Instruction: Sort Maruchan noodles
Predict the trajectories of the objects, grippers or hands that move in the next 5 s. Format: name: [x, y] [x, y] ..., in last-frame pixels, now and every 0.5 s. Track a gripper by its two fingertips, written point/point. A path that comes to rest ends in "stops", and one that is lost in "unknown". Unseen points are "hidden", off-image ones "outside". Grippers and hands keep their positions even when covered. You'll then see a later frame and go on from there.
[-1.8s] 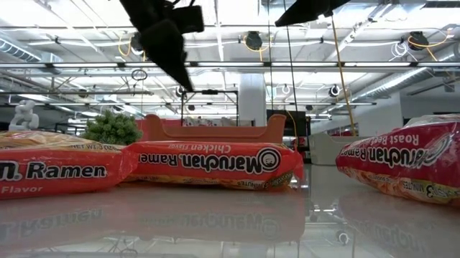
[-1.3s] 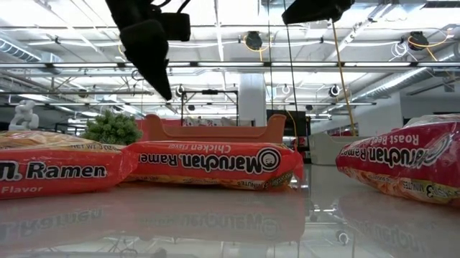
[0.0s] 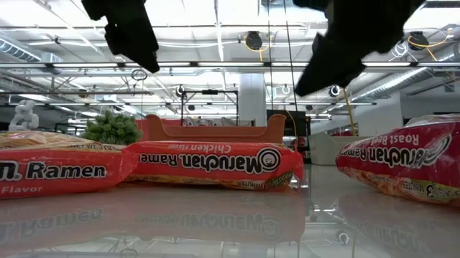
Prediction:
orange chicken ramen packet: [210, 165] [211, 164] [211, 163] [212, 163] [233, 127] [255, 90] [267, 47] [265, 15] [256, 19] [239, 24] [200, 25]
robot's left gripper: [158, 70]/[155, 50] [163, 53]/[159, 24] [161, 51]/[156, 22] [165, 51]/[162, 25] [174, 45]/[174, 18] outside [233, 25]/outside [242, 31]/outside [246, 30]/[258, 9] [250, 26]/[256, 13] [185, 17]/[185, 3]
robot's right gripper: [302, 88]/[299, 97] [307, 160]/[297, 155] [299, 182]/[289, 174] [290, 158]/[289, 158] [280, 67]/[280, 67] [281, 45]/[281, 45] outside outside outside outside outside

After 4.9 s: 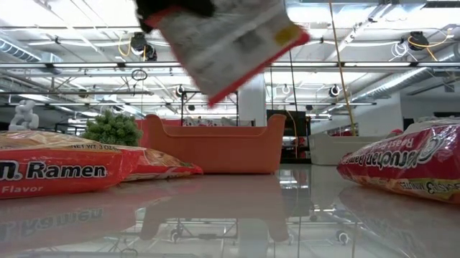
orange chicken ramen packet: [226, 27] [109, 22] [43, 33] [3, 39] hidden hidden hidden hidden hidden hidden hidden
robot's left gripper: [206, 22]/[207, 8] [85, 21]/[76, 5] outside outside outside outside outside outside outside outside outside

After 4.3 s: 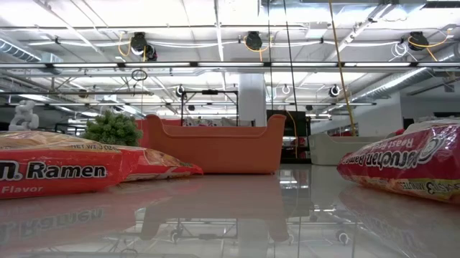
blue soy sauce ramen packet: hidden hidden hidden hidden hidden hidden hidden hidden hidden [120, 135] [143, 100]
robot's left gripper: outside outside outside [18, 75]/[16, 77] [42, 126]/[46, 138] [56, 149]/[56, 162] [77, 155]/[80, 166] [79, 157]/[80, 163] [82, 157]/[82, 157] [92, 119]/[92, 119] [125, 74]/[125, 74]
robot's right gripper: outside outside outside outside outside outside [301, 8]/[300, 8] [301, 7]/[300, 8] outside outside [259, 24]/[259, 25]

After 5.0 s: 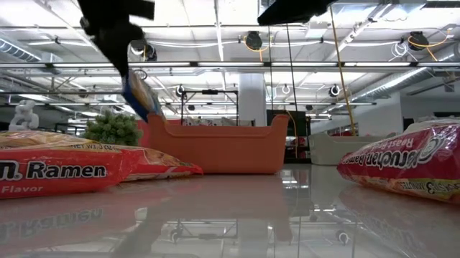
blue soy sauce ramen packet: [143, 100] [164, 77] [184, 54] [194, 46] [197, 49] [201, 54] [200, 59] [195, 64] [203, 78] [213, 94] [220, 101]
robot's left gripper: [125, 74]/[125, 74] [134, 50]/[135, 50] [176, 28]/[176, 28] [179, 27]/[179, 27] [181, 32]/[181, 32] [181, 33]/[181, 33] [168, 34]/[168, 34] [161, 53]/[161, 53] [178, 65]/[178, 65] [191, 68]/[191, 68] [193, 74]/[193, 74]
robot's right gripper: [259, 24]/[259, 25] [229, 39]/[229, 40] [220, 38]/[223, 45] [232, 60]/[233, 68] [233, 76]/[233, 84] [222, 81]/[224, 84] [229, 81]/[229, 81] [235, 83]/[235, 83] [245, 80]/[245, 80] [268, 86]/[263, 92] [241, 51]/[236, 59]

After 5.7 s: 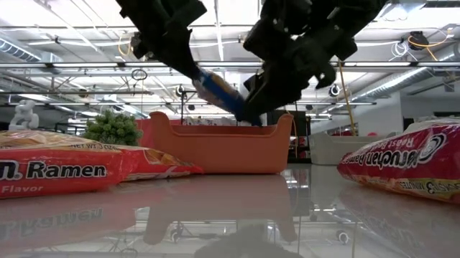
blue soy sauce ramen packet: [226, 99] [221, 97] [219, 102] [224, 113] [227, 116] [226, 118] [225, 121] [224, 125] [224, 129] [225, 134] [225, 136]
robot's left gripper: [197, 76]/[197, 76] [192, 79]/[193, 79] [191, 94]/[191, 94] [194, 101]/[194, 101] [190, 105]/[190, 104] [173, 103]/[173, 97] [215, 51]/[211, 39] [250, 101]/[247, 96] [251, 123]/[255, 124] [224, 52]/[225, 43] [177, 19]/[172, 7]
robot's right gripper: [241, 117]/[238, 119] [246, 113]/[246, 112] [250, 112]/[249, 112] [259, 120]/[257, 120] [259, 119]/[257, 119] [259, 119]/[257, 119] [271, 95]/[269, 94] [292, 49]/[290, 51] [298, 56]/[296, 57] [301, 37]/[297, 39] [330, 20]/[325, 28]

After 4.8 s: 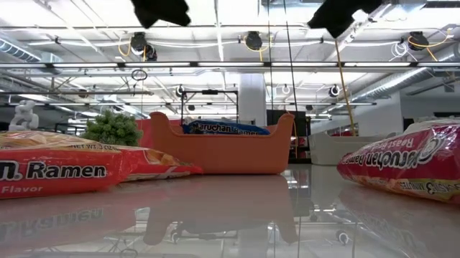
dark red roast beef ramen packet: [415, 161] [415, 161] [415, 161] [418, 161] [421, 157] [387, 120] [346, 58] [343, 37] [349, 27] [355, 55] [362, 84]
robot's left gripper: [189, 23]/[186, 12] [173, 17]/[168, 4] [179, 12]/outside [179, 14]/[174, 0] [179, 14]/[174, 0] [179, 14]/[174, 0] [180, 15]/[175, 2] [191, 1]/outside [194, 1]/outside [204, 10]/outside [200, 7]/outside
robot's right gripper: [315, 18]/[310, 25] [402, 92]/[392, 98] outside outside/[455, 165] outside [398, 87]/[398, 87] [346, 13]/[346, 13] [337, 3]/[337, 3] [349, 2]/[349, 2] [351, 34]/[351, 34] [346, 69]/[346, 69]

